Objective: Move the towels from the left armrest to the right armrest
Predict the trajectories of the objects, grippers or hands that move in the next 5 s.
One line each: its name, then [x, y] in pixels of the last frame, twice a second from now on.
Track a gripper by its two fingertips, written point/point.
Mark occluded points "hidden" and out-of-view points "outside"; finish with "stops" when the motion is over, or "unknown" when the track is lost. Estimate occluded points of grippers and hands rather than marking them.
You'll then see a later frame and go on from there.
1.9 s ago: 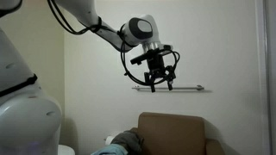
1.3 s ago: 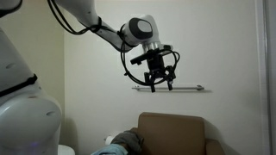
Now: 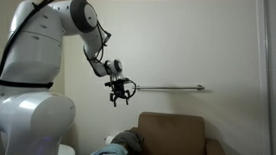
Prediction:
light blue towel: [111, 151] [111, 151] [111, 151] [111, 151] [111, 151] [111, 151] [111, 151] [113, 150] [112, 149] [108, 142] [104, 135]
white patterned towel: hidden hidden hidden hidden hidden hidden hidden hidden [110, 153] [108, 151] [106, 149]
gripper: [127, 105]/[116, 107] [128, 112]/[116, 113] [127, 141]/[114, 141] [117, 151]/[104, 151] [115, 148]/[102, 152] [118, 144]/[106, 149] [120, 145]/[110, 152] [121, 149]/[115, 153] [113, 151]/[111, 152] [105, 143]/[104, 143] [105, 132]/[103, 132]

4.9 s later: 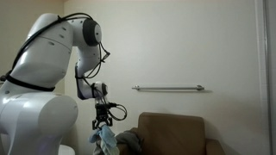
light blue towel: [104, 136] [105, 134] [112, 127] [132, 113] [162, 109] [173, 112] [191, 102] [209, 104] [219, 124] [223, 145] [215, 152]
white patterned towel: [106, 149] [106, 148] [110, 144] [128, 139] [162, 138] [172, 140] [185, 135] [212, 135] hidden hidden hidden
gripper: [104, 133]/[103, 134] [106, 130]/[104, 130] [111, 127]/[109, 127] [130, 107]/[129, 107] [161, 101]/[159, 101] [173, 105]/[171, 105] [189, 94]/[188, 94] [211, 94]/[209, 93] [223, 120]/[221, 120] [225, 144]/[223, 143] outside

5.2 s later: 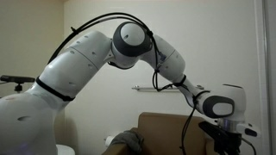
gripper: outside outside outside outside outside/[215, 148] [206, 125]/[189, 117] [164, 109]/[152, 105] [133, 108]/[121, 108] [128, 109]/[116, 110] [130, 111]/[119, 111] [132, 124]/[122, 123]

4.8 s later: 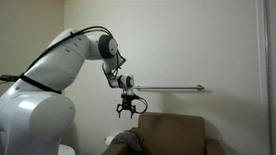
grey towel: [129, 140] [129, 140] [129, 140] [129, 139] [128, 138] [131, 139] [134, 140] [155, 144] [159, 145] [165, 145] [187, 144]
gripper: [131, 119]/[120, 118] [132, 135]/[122, 134] [132, 143]/[123, 144] [130, 140]/[126, 141] [130, 138]/[129, 139] [130, 134]/[129, 134] [136, 131]/[134, 130] [158, 136]/[156, 136] [160, 140]/[158, 139] [166, 141]/[163, 140] [187, 139]/[184, 138]

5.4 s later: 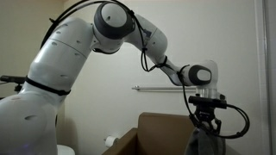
grey towel: [205, 143] [220, 150] [223, 153] hidden hidden hidden hidden hidden hidden hidden hidden
gripper: [204, 138]/[201, 137] [222, 152]/[218, 150] outside outside outside outside outside outside outside outside outside

